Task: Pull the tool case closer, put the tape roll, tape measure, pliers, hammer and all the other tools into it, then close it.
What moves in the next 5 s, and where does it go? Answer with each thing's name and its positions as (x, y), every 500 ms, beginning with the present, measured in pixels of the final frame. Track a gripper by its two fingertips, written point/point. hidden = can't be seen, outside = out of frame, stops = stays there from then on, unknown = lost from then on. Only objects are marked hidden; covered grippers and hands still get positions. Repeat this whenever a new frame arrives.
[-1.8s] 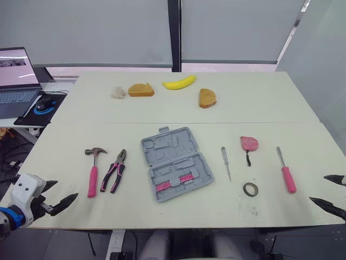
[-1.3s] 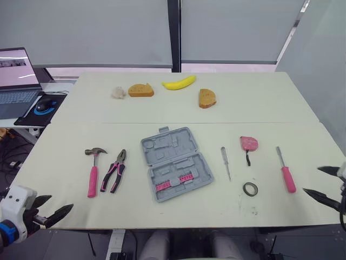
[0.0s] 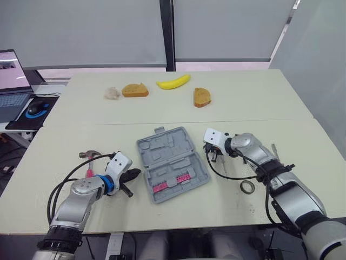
grey tool case: (173, 165) (173, 165) (181, 173) (184, 183) (187, 190) (188, 194) (187, 197) stops
left gripper: (141, 170)/(141, 171) (148, 167)/(148, 168) (155, 172)/(155, 173) (158, 182)/(158, 183) (160, 188)/(160, 189) (161, 190)/(161, 191) (160, 193)/(160, 194) (157, 194)/(157, 196) (149, 192)/(150, 193) (141, 189)/(142, 191) (69, 196)/(78, 203)
right gripper: (204, 146)/(204, 148) (193, 151)/(192, 153) (203, 163)/(203, 165) (208, 175)/(207, 177) (211, 184)/(211, 185) (213, 188)/(213, 189) (213, 191)/(213, 192) (213, 191)/(213, 193) (221, 187)/(221, 189) (229, 183)/(229, 185) (303, 187)/(298, 191)

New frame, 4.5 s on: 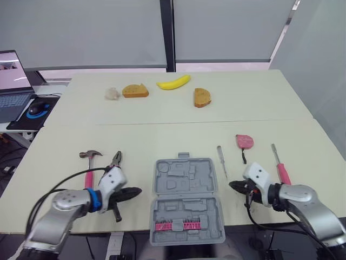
black tape roll: hidden (249, 188) (249, 188) (249, 188) (249, 188) (249, 188) (249, 188) (249, 188) (250, 189) (229, 179) (185, 163)
left gripper: (141, 189)/(142, 191) (69, 196)/(78, 203) (62, 193)/(82, 204) (65, 184)/(85, 193) (97, 174)/(110, 192) (146, 166)/(149, 196) (160, 175)/(158, 208) (164, 177)/(161, 211) (168, 176)/(165, 211) (158, 168)/(158, 201) (133, 159)/(138, 188)
right gripper: (229, 183)/(229, 185) (303, 187)/(298, 191) (322, 185)/(302, 199) (314, 175)/(296, 190) (296, 176)/(282, 194) (266, 180)/(258, 200) (249, 187)/(244, 200) (244, 187)/(240, 196) (245, 188)/(242, 194) (225, 180)/(223, 183) (181, 164)/(180, 168)

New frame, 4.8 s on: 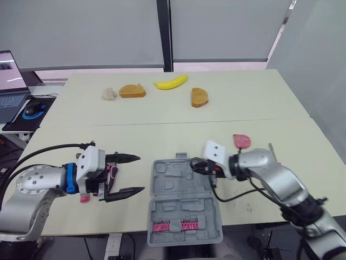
black tape roll: (197, 164) (167, 161) (161, 167) (160, 167) (160, 167) (159, 167) (159, 167) (159, 167) (159, 167) (160, 167) (162, 167)
left gripper: (141, 158)/(145, 187) (122, 161)/(128, 188) (121, 163)/(127, 190) (122, 163)/(127, 190) (122, 162)/(128, 189) (123, 161)/(128, 188) (123, 161)/(128, 188) (123, 161)/(128, 188) (124, 162)/(129, 189) (97, 160)/(113, 178) (56, 180)/(79, 188)
right gripper: (194, 165)/(192, 170) (163, 161)/(162, 165) (157, 166)/(156, 169) (155, 165)/(154, 171) (153, 162)/(151, 173) (153, 162)/(151, 172) (154, 163)/(152, 169) (155, 165)/(154, 167) (156, 166)/(155, 168) (177, 151)/(175, 157) (256, 150)/(251, 154)

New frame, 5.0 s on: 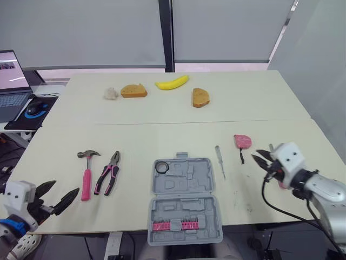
pink tape measure: (244, 142) (244, 142) (244, 142) (244, 142) (243, 142) (242, 142) (241, 142) (241, 142) (244, 161) (242, 187) (238, 200)
left gripper: (56, 180)/(79, 188) (59, 193)/(82, 200) (67, 196)/(89, 205) (112, 169)/(127, 188) (144, 153)/(153, 178) (154, 153)/(162, 179) (163, 152)/(169, 180) (164, 151)/(170, 180) (165, 166)/(168, 198) (165, 179)/(166, 213) (166, 182)/(166, 217)
right gripper: (256, 150)/(251, 154) (284, 172)/(267, 179) (298, 182)/(275, 193) (272, 165)/(251, 174) (254, 154)/(237, 162) (247, 153)/(236, 160) (242, 153)/(237, 157) (240, 154)/(238, 156) (250, 171)/(248, 173) (240, 199)/(237, 200) (236, 212)/(234, 214)

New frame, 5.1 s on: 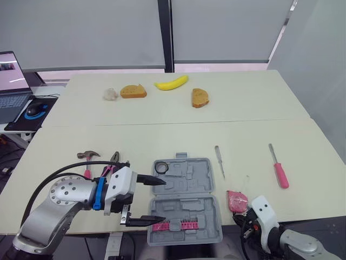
pink tape measure: (237, 202) (238, 203) (238, 205) (238, 205) (238, 205) (238, 205) (240, 201) (228, 183) (214, 171) (206, 169) (201, 168)
left gripper: (167, 183)/(166, 218) (167, 183)/(166, 219) (168, 184)/(167, 219) (175, 188)/(172, 225) (179, 188)/(175, 225) (181, 188)/(176, 226) (178, 184)/(174, 220) (168, 169)/(169, 200) (163, 161)/(167, 189) (165, 161)/(169, 189) (166, 162)/(171, 190)
right gripper: (235, 215)/(233, 217) (242, 209)/(237, 223) (248, 203)/(240, 229) (244, 195)/(242, 222) (239, 191)/(238, 217) (236, 191)/(235, 217) (237, 189)/(236, 212) (226, 172)/(225, 193) (212, 161)/(214, 180) (203, 160)/(206, 177) (197, 160)/(201, 175)

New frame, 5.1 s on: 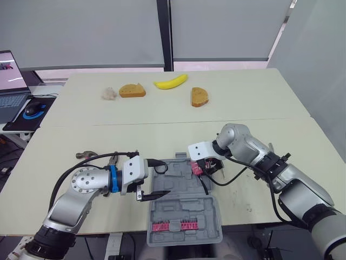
left gripper: (166, 163)/(171, 191) (168, 164)/(172, 192) (169, 164)/(173, 192) (167, 163)/(172, 191) (166, 162)/(170, 191) (149, 155)/(157, 180) (101, 159)/(118, 174) (52, 190)/(75, 195) (58, 190)/(80, 195) (61, 186)/(84, 192) (66, 187)/(88, 192)
right gripper: (196, 159)/(201, 174) (195, 154)/(198, 171) (195, 161)/(198, 173) (196, 161)/(198, 170) (197, 162)/(198, 168) (201, 153)/(200, 159) (234, 153)/(231, 160) (293, 181)/(283, 190) (302, 181)/(284, 196) (293, 173)/(278, 191) (234, 153)/(231, 180)

